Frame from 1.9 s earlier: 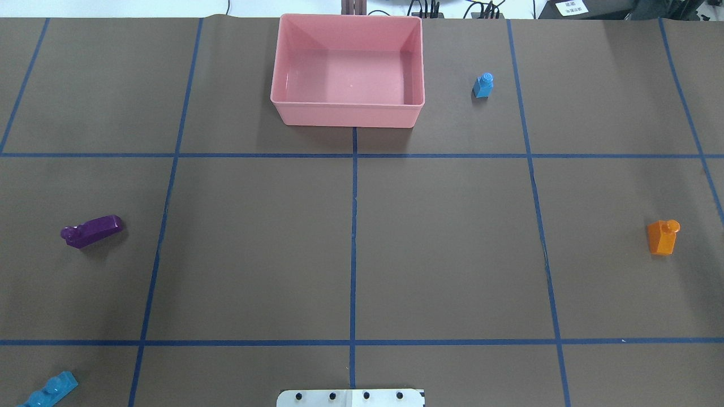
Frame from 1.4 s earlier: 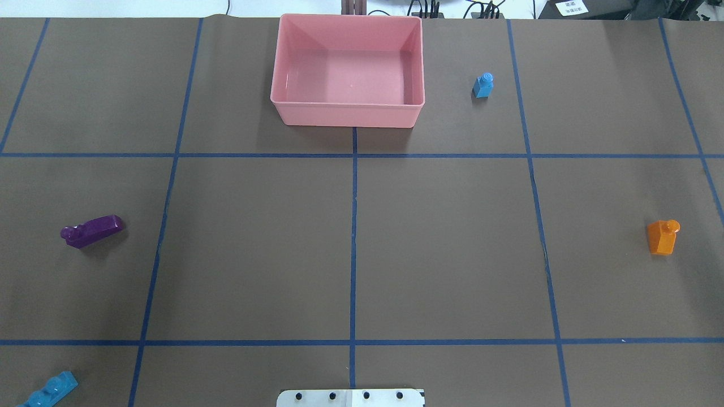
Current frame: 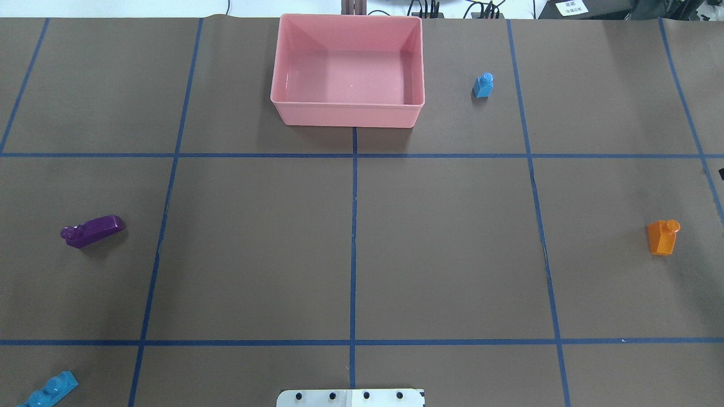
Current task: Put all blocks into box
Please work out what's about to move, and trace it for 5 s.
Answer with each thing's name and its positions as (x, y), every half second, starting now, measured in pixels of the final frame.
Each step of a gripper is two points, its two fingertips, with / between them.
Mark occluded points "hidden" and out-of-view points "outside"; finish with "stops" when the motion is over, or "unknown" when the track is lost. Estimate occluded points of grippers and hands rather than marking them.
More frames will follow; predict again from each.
orange block: (663, 236) (663, 236) (663, 236) (655, 229) (625, 202) (574, 164) (486, 107) (410, 62) (390, 76) (370, 89) (363, 93)
purple block: (93, 231) (93, 231) (93, 231) (93, 231) (93, 231) (93, 231) (93, 231) (93, 231) (93, 232) (94, 233) (135, 199)
robot's left gripper: outside outside outside outside (21, 199)/(52, 219) (52, 204)/(72, 237) (71, 218)/(85, 253) (88, 218)/(101, 253) (96, 224)/(104, 247) (100, 226)/(105, 239) (139, 189)/(147, 201)
robot's right gripper: (714, 178)/outside (662, 198)/(702, 201) (647, 224)/(688, 226) (650, 233)/(684, 235) (643, 224)/(658, 225) (559, 149)/(574, 151) (463, 79)/(478, 83) (394, 61)/(409, 67) (370, 68)/(384, 74) (361, 68)/(380, 75) (358, 46)/(397, 64)

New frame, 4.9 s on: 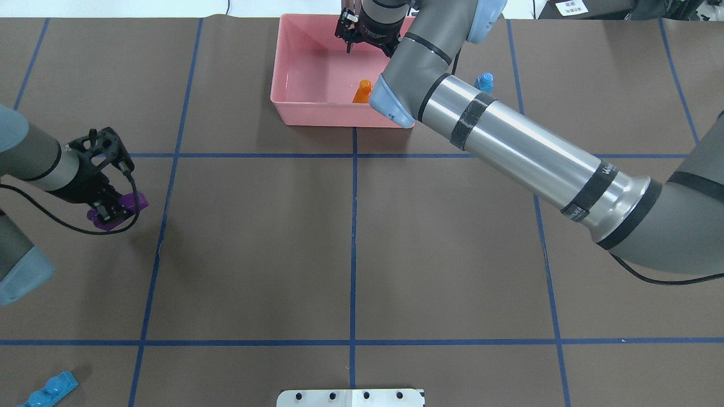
purple block: (118, 210) (209, 149) (288, 100) (312, 77) stops
small blue block: (483, 86) hidden (483, 86) (483, 86) (483, 86) (483, 86) (483, 86) (483, 86) (474, 52) (436, 20) (401, 52)
robot's left gripper: (125, 201)/(131, 213) (225, 128)/(238, 137) (300, 78)/(315, 83) (312, 46)/(328, 48) (299, 31)/(335, 37) (286, 37)/(329, 43) (230, 78)/(272, 85) (134, 140)/(175, 157) (75, 222)/(111, 250) (38, 290)/(69, 322) (31, 332)/(58, 367)
robot's right gripper: (355, 52)/(391, 67) (429, 44)/(468, 63) (488, 53)/(526, 66) (495, 44)/(533, 56) (477, 65)/(513, 75) (474, 80)/(510, 85) (470, 84)/(504, 87) (469, 89)/(495, 91) (473, 63)/(486, 65) (427, 14)/(442, 19) (383, 50)/(403, 56)

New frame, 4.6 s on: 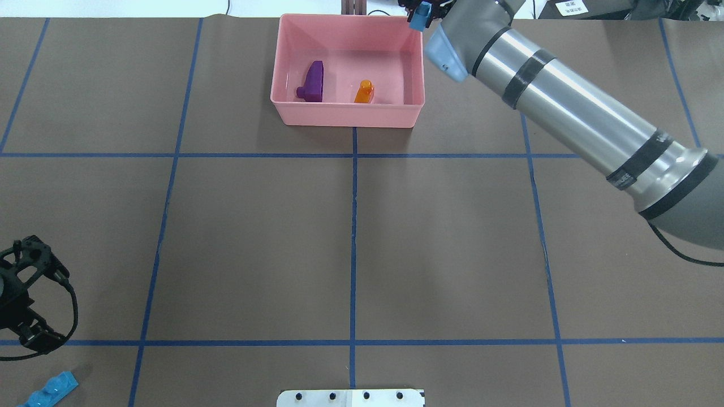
small blue block: (420, 16) (394, 66) (392, 89) (397, 93) stops
long blue block: (47, 393) (47, 393) (47, 393) (47, 393) (48, 393) (88, 339) (156, 246) (236, 147) (291, 83) (312, 51) (328, 47)
robot's left gripper: (31, 303)/(60, 336) (34, 344)/(61, 379) (37, 378)/outside (30, 384)/outside (37, 396)/outside (64, 358)/(75, 370) (148, 243)/(163, 250) (238, 126)/(255, 129) (310, 53)/(326, 52) (317, 25)/(333, 23) (315, 21)/(331, 19)
robot's right gripper: (412, 21)/(427, 26) (376, 53)/(402, 61) (397, 31)/(435, 47) (495, 27)/(531, 49) (607, 87)/(642, 106) (688, 175)/outside outside outside outside outside outside

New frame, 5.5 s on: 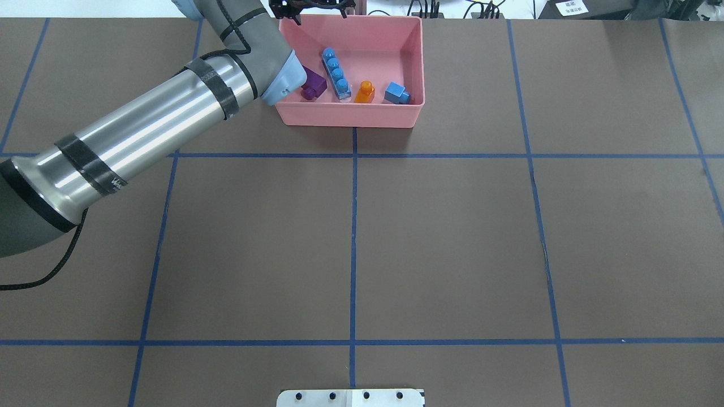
green block: hidden hidden hidden hidden (594, 98) (466, 68) (402, 57) (385, 73) (374, 87) stops
robot's left gripper: (304, 20)/(342, 14) (302, 14)/(344, 8) (290, 22)/(333, 19) (180, 31)/(224, 41) (40, 43)/(80, 60) outside/(7, 86) outside outside outside outside outside
robot's right gripper: outside outside outside (709, 150)/outside (562, 94)/(578, 96) (440, 63)/(456, 65) (391, 59)/(406, 62) (383, 64)/(398, 67) (433, 46)/(473, 59) (596, 78)/(639, 85) outside

